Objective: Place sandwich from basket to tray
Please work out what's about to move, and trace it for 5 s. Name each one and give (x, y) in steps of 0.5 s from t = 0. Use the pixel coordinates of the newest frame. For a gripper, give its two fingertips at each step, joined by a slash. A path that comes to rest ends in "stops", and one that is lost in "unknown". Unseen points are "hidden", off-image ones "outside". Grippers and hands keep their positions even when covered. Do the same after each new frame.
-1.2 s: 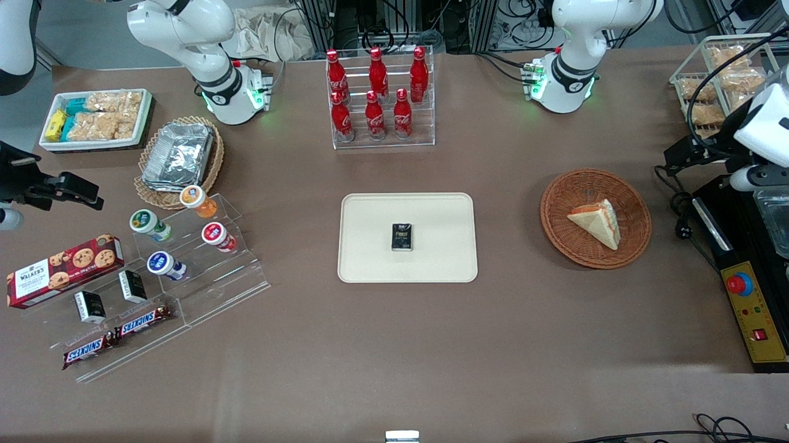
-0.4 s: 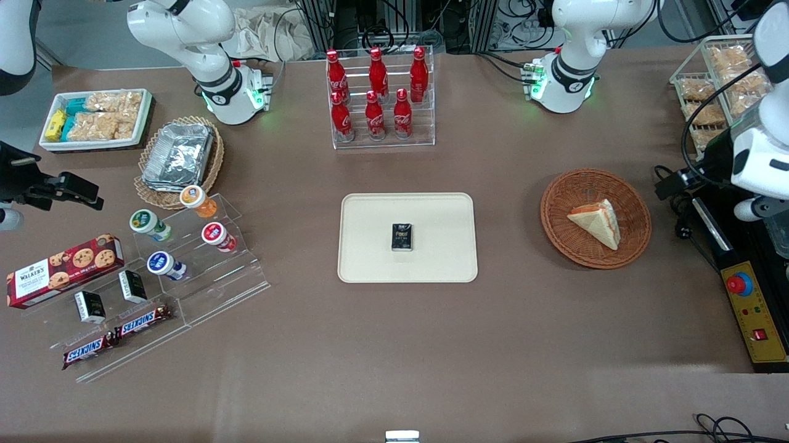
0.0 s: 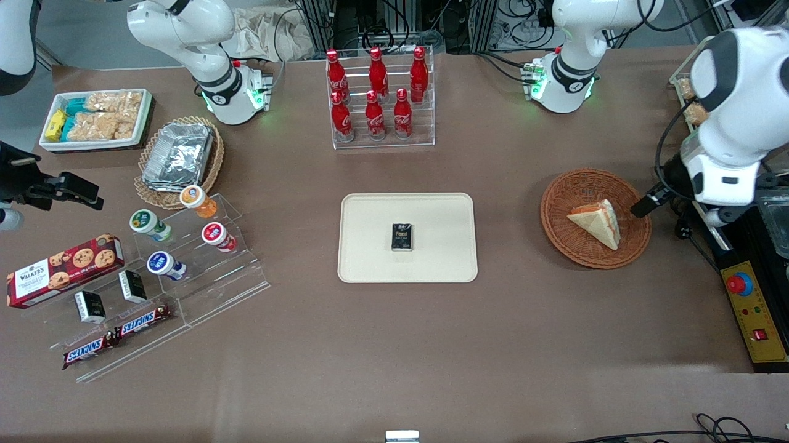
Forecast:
wrapped triangular sandwich: (598, 223) (598, 223) (598, 223) (598, 223) (598, 222) (621, 206) (644, 183) (606, 179) (550, 203) (494, 228) (463, 241)
gripper: (638, 214)/(667, 190) (617, 221)/(638, 197) (602, 223)/(620, 199) (595, 224)/(610, 202) (593, 221)/(600, 212) (615, 202)/(622, 196) (652, 175)/(663, 170) (587, 155)/(600, 153) (512, 183)/(523, 183) (471, 211)/(481, 211) (460, 229)/(469, 230)

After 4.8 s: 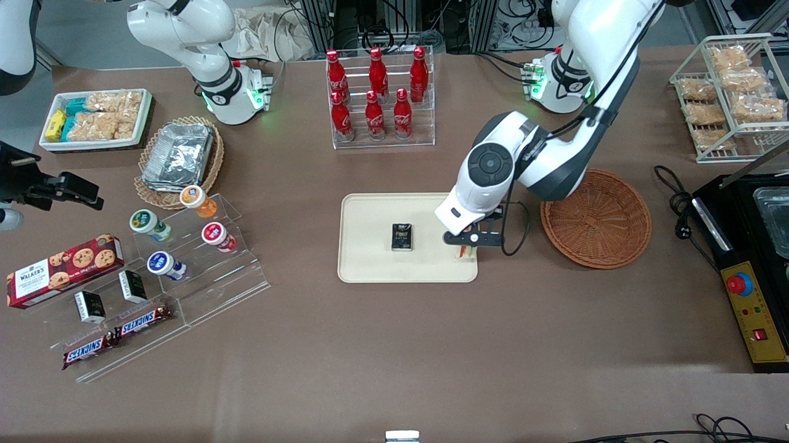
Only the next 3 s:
gripper: (463, 221)/(473, 221) (455, 230)/(464, 230) (455, 234)/(462, 235) (443, 236)/(471, 237) (449, 245)/(485, 243) (493, 231)/(534, 220) (588, 190)/(635, 179)

